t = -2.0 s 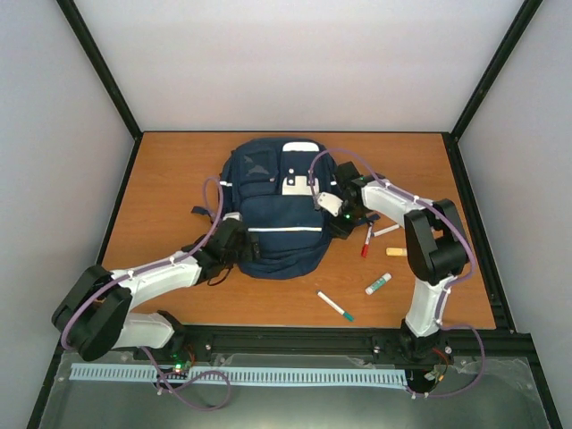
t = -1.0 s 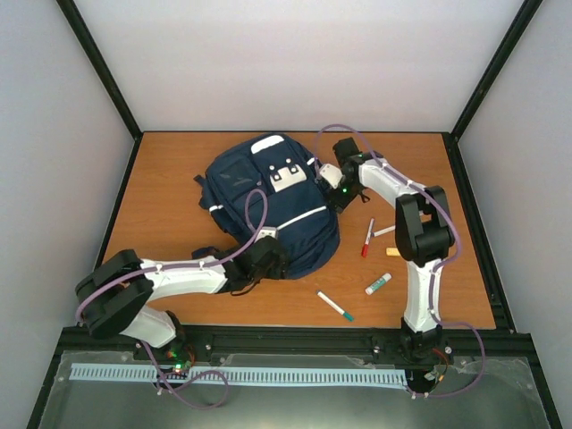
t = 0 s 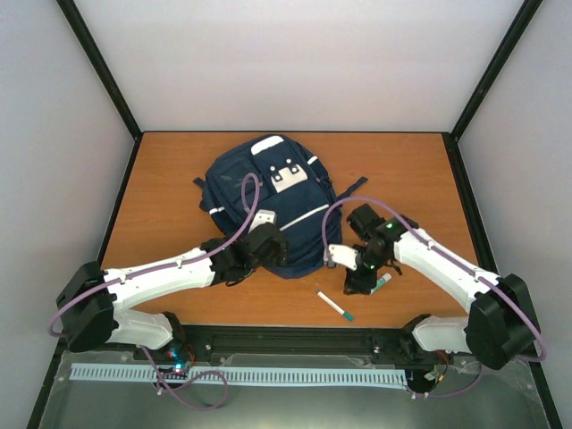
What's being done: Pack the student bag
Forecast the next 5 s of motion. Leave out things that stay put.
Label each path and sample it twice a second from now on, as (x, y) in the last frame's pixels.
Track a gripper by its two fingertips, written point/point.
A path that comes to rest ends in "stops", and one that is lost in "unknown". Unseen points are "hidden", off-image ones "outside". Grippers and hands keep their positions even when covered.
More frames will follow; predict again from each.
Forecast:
white marker with green cap: (335, 306) (335, 306) hidden (344, 295) (342, 294) (341, 281) (343, 266) (357, 240) (367, 221) (366, 225) (366, 226)
robot's left gripper: (254, 239)/(285, 245) (248, 241)/(280, 245) (247, 242)/(280, 245) (245, 245)/(277, 248) (244, 245)/(276, 249) (241, 244)/(274, 248) (257, 226)/(286, 237) (274, 223)/(295, 240) (286, 230)/(302, 250) (287, 221)/(297, 238) (287, 216)/(297, 232)
robot's right gripper: (346, 292)/(348, 271) (342, 321)/(338, 298) (344, 313)/(341, 295) (350, 297)/(349, 286) (344, 303)/(344, 290) (341, 295)/(341, 292) (348, 271)/(349, 268) (365, 241)/(368, 238) (366, 225)/(369, 224) stops

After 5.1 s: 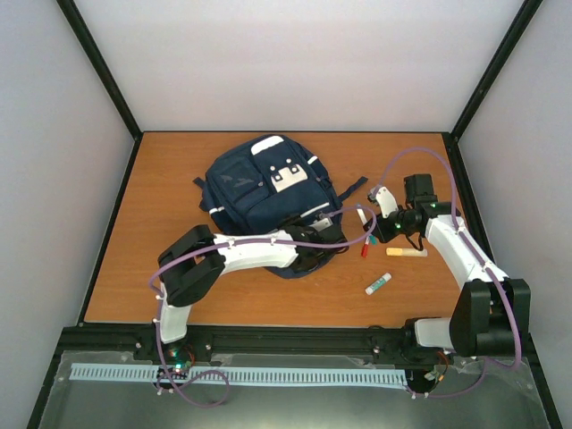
white marker with green cap: (366, 226) (366, 224) (347, 222) (318, 226) hidden hidden (277, 197) stops
robot's left gripper: (287, 217)/(296, 233) (290, 218)/(290, 218) (282, 202)/(282, 202) (262, 194)/(262, 194) (263, 196)/(263, 196) (260, 195)/(260, 195) stops
robot's right gripper: (365, 228)/(368, 226) (365, 228)/(368, 226) (356, 226)/(358, 224) (324, 228)/(324, 224) (313, 210)/(313, 206) (294, 205)/(292, 200) (309, 202)/(308, 189) (358, 213)/(379, 185) (371, 239)/(386, 221) (399, 255)/(412, 240) (402, 254)/(414, 238)

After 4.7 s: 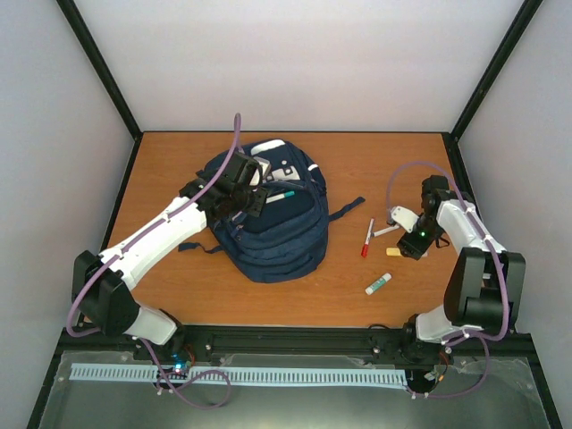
yellow highlighter: (407, 252) (407, 252) (406, 254) (406, 255) (405, 255) (405, 257) (396, 254) (355, 233) hidden hidden hidden
robot's right gripper: (404, 255)/(416, 238) (401, 258)/(412, 242) (398, 262)/(408, 251) (398, 260)/(410, 250) (397, 252)/(408, 241) (399, 261)/(407, 253) (396, 258)/(400, 253) (350, 227)/(353, 220) (304, 217)/(303, 208) (287, 214)/(285, 206) (279, 216)/(275, 201)

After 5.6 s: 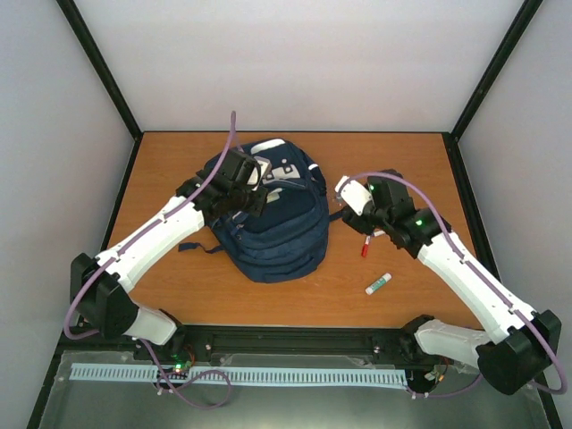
white and green glue stick: (378, 283) (378, 283) (378, 283) (378, 283) (378, 283) (378, 281) (377, 278) (372, 264) (364, 247) hidden (297, 222)
robot's left gripper: (261, 196)/(261, 196) (265, 198)/(265, 198) (268, 201)/(268, 201) (270, 202)/(270, 202) (273, 203)/(273, 203) (275, 204)/(275, 204) (275, 204)/(275, 204) (275, 204)/(275, 204) (271, 203)/(271, 203) stops
robot's right gripper: (346, 212)/(360, 191) (394, 246)/(412, 230) (389, 279)/(397, 258) (387, 276)/(396, 257) (386, 295)/(390, 272) (381, 292)/(384, 274) (380, 286)/(383, 274) (379, 283)/(381, 277) (359, 248)/(361, 241) (331, 234)/(332, 227) (304, 222)/(302, 215)

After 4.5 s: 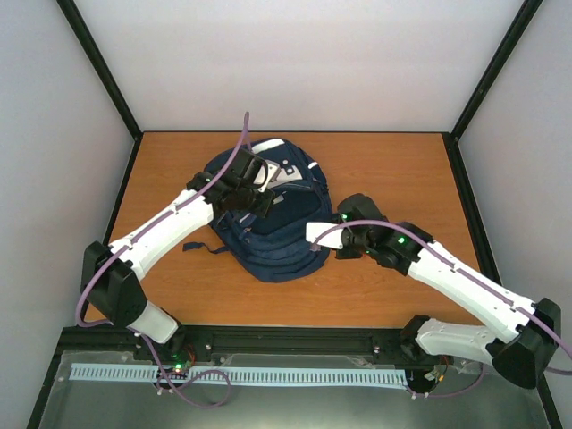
white and green glue stick: hidden (297, 222) (280, 214) (281, 200) stops
robot's right gripper: (329, 233)/(329, 226) (302, 221)/(301, 214) (289, 215)/(286, 205) (292, 216)/(289, 200) (320, 228)/(325, 208) (359, 237)/(370, 222) (383, 228)/(401, 218) (381, 222)/(401, 212) (378, 231)/(395, 218) (390, 247)/(408, 231) (391, 243)/(409, 232)

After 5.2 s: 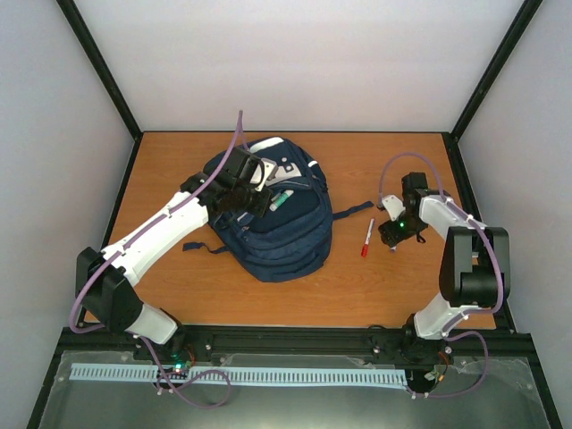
navy blue backpack: (270, 210) (270, 210) (270, 210) (270, 210) (270, 210) (270, 210) (270, 210) (270, 210) (269, 212) (266, 216) (264, 220)
white marker with purple cap: (393, 232) (393, 232) (391, 232) (389, 243) (391, 256) (393, 262) (395, 263) (372, 229) (341, 201) (313, 210) (285, 218)
robot's right gripper: (384, 242)/(402, 232) (385, 241)/(399, 234) (388, 242)/(398, 237) (389, 244)/(393, 242) (395, 269)/(400, 265) (389, 263)/(396, 257) (391, 263)/(394, 261) (389, 217)/(392, 215) (326, 207)/(327, 203) (284, 217)/(283, 213) (278, 218)/(277, 214)

